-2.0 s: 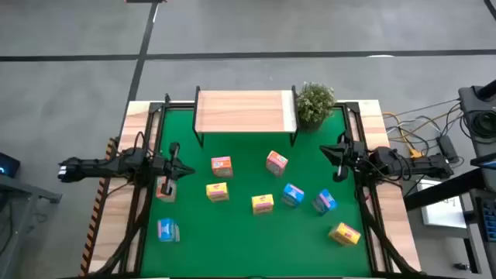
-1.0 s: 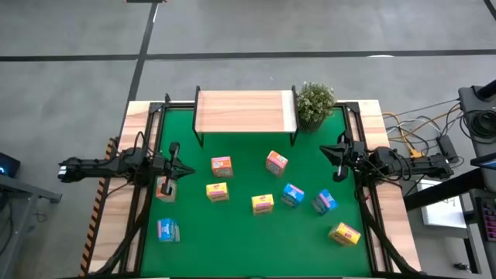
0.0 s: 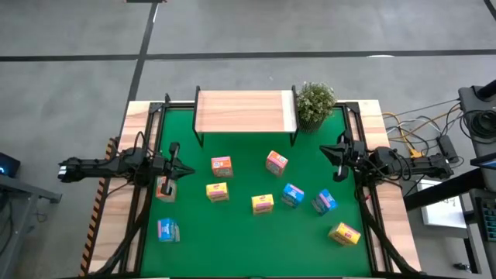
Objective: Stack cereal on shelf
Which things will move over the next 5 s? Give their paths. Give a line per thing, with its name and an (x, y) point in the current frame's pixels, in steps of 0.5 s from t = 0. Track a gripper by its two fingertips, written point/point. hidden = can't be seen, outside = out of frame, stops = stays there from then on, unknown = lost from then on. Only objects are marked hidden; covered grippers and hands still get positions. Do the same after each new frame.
orange cereal box: (222, 167) (222, 167) (222, 167) (222, 167) (222, 167) (222, 167) (222, 167) (222, 167) (222, 167) (223, 160) (226, 152)
robot's left gripper: (195, 172)/(195, 172) (185, 163)/(185, 163) (182, 136)/(182, 136) (204, 140)/(204, 140) (206, 147)/(206, 147) (211, 152)/(211, 152) (222, 162)/(222, 164) (224, 157)/(226, 168) (222, 157)/(224, 168) (223, 159)/(224, 169) (225, 155)/(225, 163)
robot's right gripper: (314, 150)/(314, 150) (314, 150)/(314, 150) (324, 139)/(324, 138) (318, 135)/(318, 134) (304, 129)/(305, 128) stops

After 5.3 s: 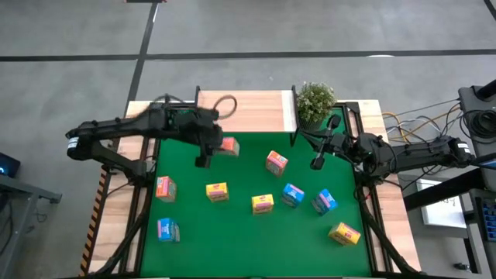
orange cereal box: (227, 146) (219, 105) (221, 99) (220, 99) (217, 99) (216, 95) (215, 90) stops
robot's left gripper: (226, 137)/(225, 146) (217, 98)/(217, 106) (220, 93)/(221, 100) (219, 88)/(220, 95) (217, 91)/(217, 99) (212, 84)/(212, 92) (213, 79)/(213, 86) stops
robot's right gripper: (299, 132)/(300, 132) (297, 137)/(297, 136) (296, 139)/(297, 138) (295, 143)/(295, 142) stops

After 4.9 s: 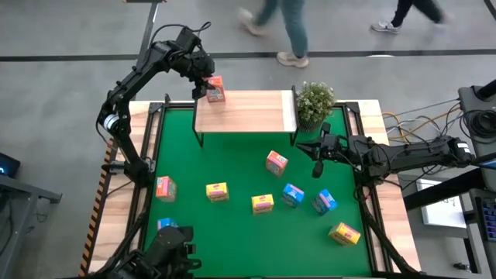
robot's left gripper: (215, 81)/(215, 88) (214, 82)/(215, 89) (215, 80)/(215, 89) (213, 77)/(213, 88) (212, 68)/(212, 80) (227, 114)/(226, 126) (222, 153)/(219, 165) (215, 153)/(212, 166) stops
robot's right gripper: (295, 145)/(295, 144) (295, 145)/(295, 144) (295, 145)/(295, 144) (295, 145)/(295, 144) (294, 143)/(294, 142) (284, 147)/(284, 146) (282, 163)/(282, 162) (295, 181)/(296, 181) (292, 197)/(292, 194) (292, 203)/(296, 188) (291, 201)/(295, 188)

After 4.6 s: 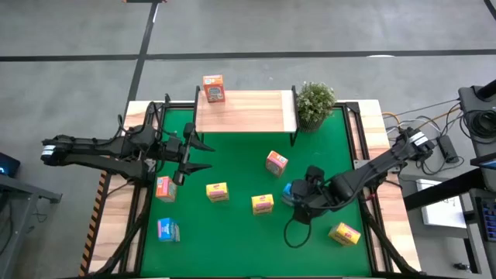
blue cereal box: (292, 195) (292, 195) (292, 195) (292, 195) (291, 195) (274, 166) (260, 130) (250, 101) (247, 92) stops
robot's left gripper: (215, 151)/(212, 165) (216, 151)/(213, 165) (217, 152)/(215, 166) (217, 152)/(215, 165) (217, 151)/(215, 165) (215, 149)/(213, 163) (212, 140)/(213, 154) stops
robot's right gripper: (292, 201)/(297, 186) (291, 201)/(295, 188) (292, 198)/(295, 190) (292, 198)/(294, 191) (292, 196)/(294, 188) (277, 164)/(279, 157) (261, 126)/(262, 119) (251, 97)/(252, 90) (249, 91)/(250, 84) stops

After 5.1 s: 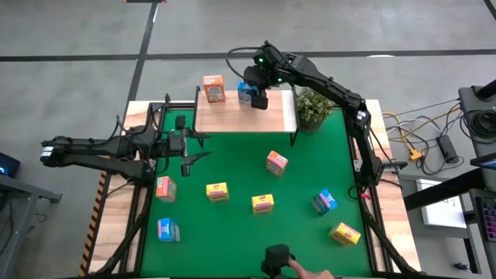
robot's left gripper: (212, 137)/(213, 150) (214, 143)/(215, 156) (208, 142)/(209, 155) (208, 143)/(209, 155) (208, 143)/(209, 155) (208, 142)/(209, 155) (209, 142)/(210, 155) (209, 142)/(210, 155) (210, 143)/(211, 155) (213, 146)/(214, 158) (217, 150)/(217, 162)
robot's right gripper: (247, 92)/(248, 81) (246, 94)/(249, 83) (248, 121)/(248, 120) (241, 114)/(241, 114) (247, 104)/(247, 104) (248, 101)/(248, 101) (245, 102)/(245, 102) (247, 101)/(247, 101) (243, 109)/(243, 109) (255, 134)/(255, 134) (272, 156)/(272, 156)

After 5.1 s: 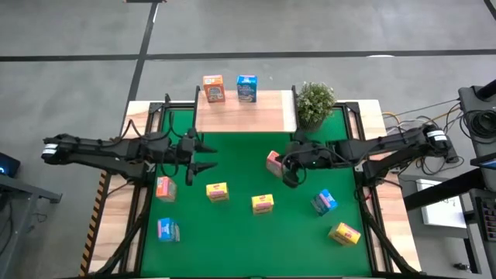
orange cereal box: (277, 163) (277, 163) (277, 163) (277, 163) (276, 162) (269, 156) (251, 140) (232, 125) (222, 114) (223, 111) (225, 109)
robot's left gripper: (218, 152)/(218, 164) (222, 154)/(222, 165) (222, 153)/(221, 165) (222, 153)/(221, 165) (222, 153)/(221, 165) (220, 151)/(219, 164) (213, 146)/(212, 159) (205, 142)/(204, 156) stops
robot's right gripper: (275, 159)/(275, 159) (280, 167)/(283, 160) (278, 166)/(283, 153) (276, 166)/(280, 156) (276, 165)/(280, 158) (272, 158)/(275, 150) (252, 140)/(255, 131) (232, 124)/(234, 115) (224, 114)/(225, 106) (224, 111)/(226, 100) (223, 109)/(226, 96)

